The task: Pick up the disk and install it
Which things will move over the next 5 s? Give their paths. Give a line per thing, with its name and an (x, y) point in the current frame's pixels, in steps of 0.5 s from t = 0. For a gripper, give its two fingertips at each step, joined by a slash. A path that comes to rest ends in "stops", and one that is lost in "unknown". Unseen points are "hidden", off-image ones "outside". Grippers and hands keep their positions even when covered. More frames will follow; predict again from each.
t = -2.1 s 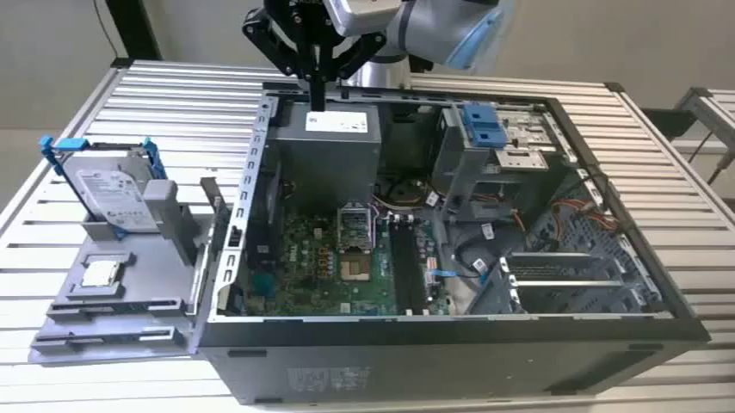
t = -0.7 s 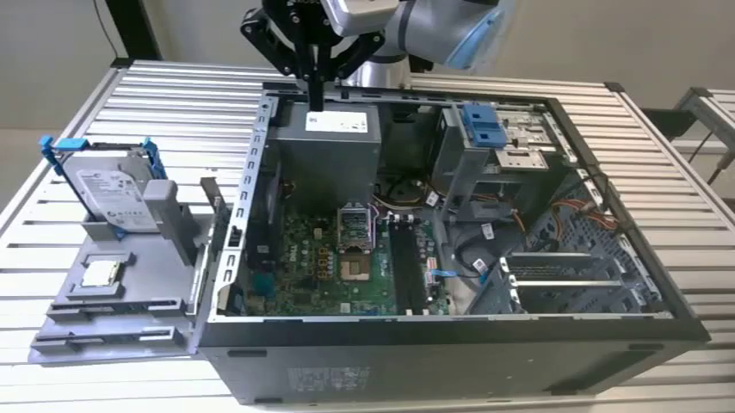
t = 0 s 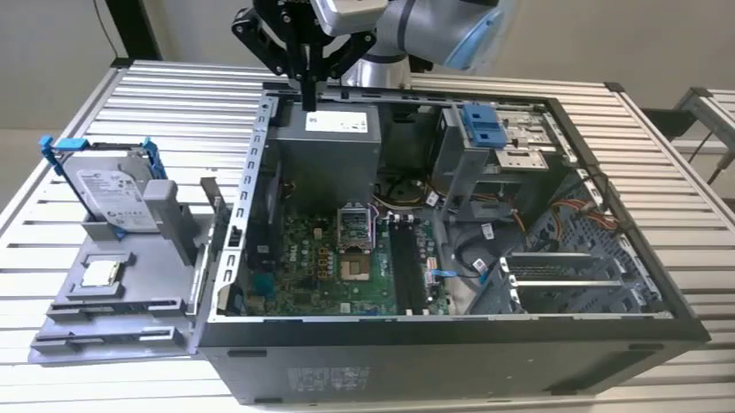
gripper: (310, 109)/(310, 109) (302, 109)/(302, 109) (296, 106)/(296, 106) (294, 106)/(294, 106) (293, 106)/(293, 106) (291, 106)/(291, 106) (284, 105)/(284, 105) (275, 104)/(275, 104) (265, 104)/(265, 104) (254, 104)/(254, 104) (242, 103)/(242, 103)

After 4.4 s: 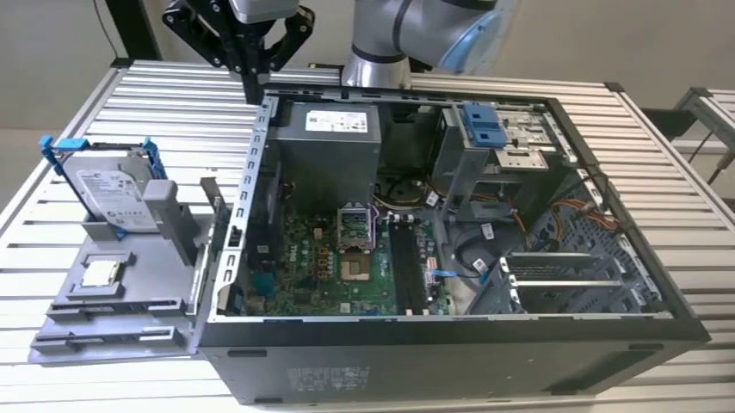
gripper: (256, 104)/(256, 104) (244, 103)/(244, 103) (231, 103)/(231, 103) (219, 102)/(219, 102) (208, 102)/(208, 102) (197, 101)/(197, 101) (184, 101)/(184, 101) (170, 100)/(170, 100) (160, 99)/(160, 99) (151, 97)/(151, 97) (144, 94)/(144, 94)

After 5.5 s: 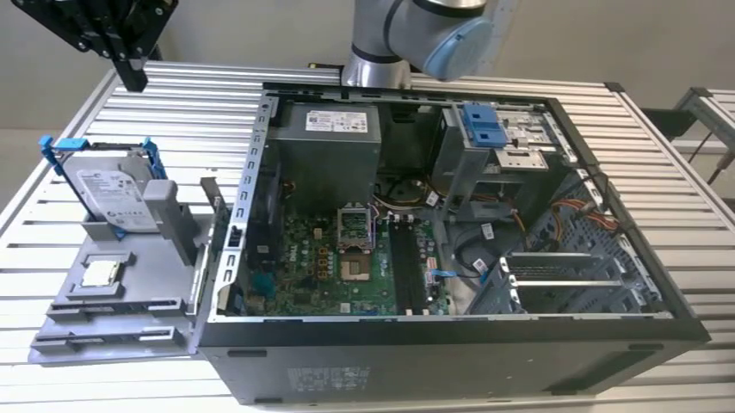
gripper: (137, 91)/(137, 91) (130, 88)/(130, 88) (124, 86)/(124, 86) (116, 84)/(116, 84) (108, 83)/(108, 83) (101, 83)/(101, 83) (91, 82)/(91, 82) (77, 83)/(77, 83) (64, 91)/(64, 91) (55, 95)/(55, 95) (48, 96)/(48, 96)

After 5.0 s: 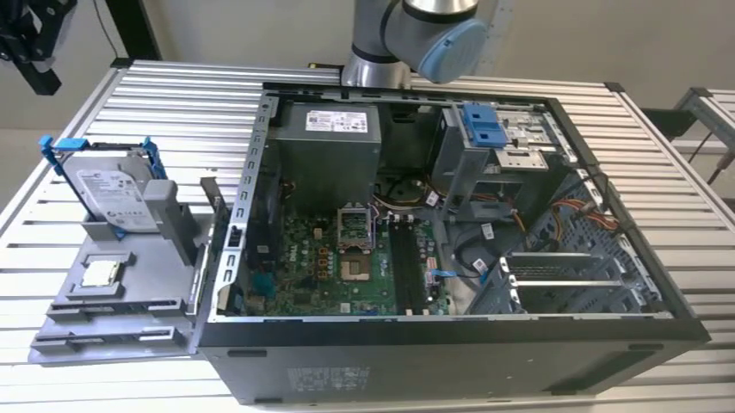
gripper: (48, 96)/(48, 96) (44, 98)/(44, 98) (42, 99)/(42, 99) (38, 101)/(38, 101) stops

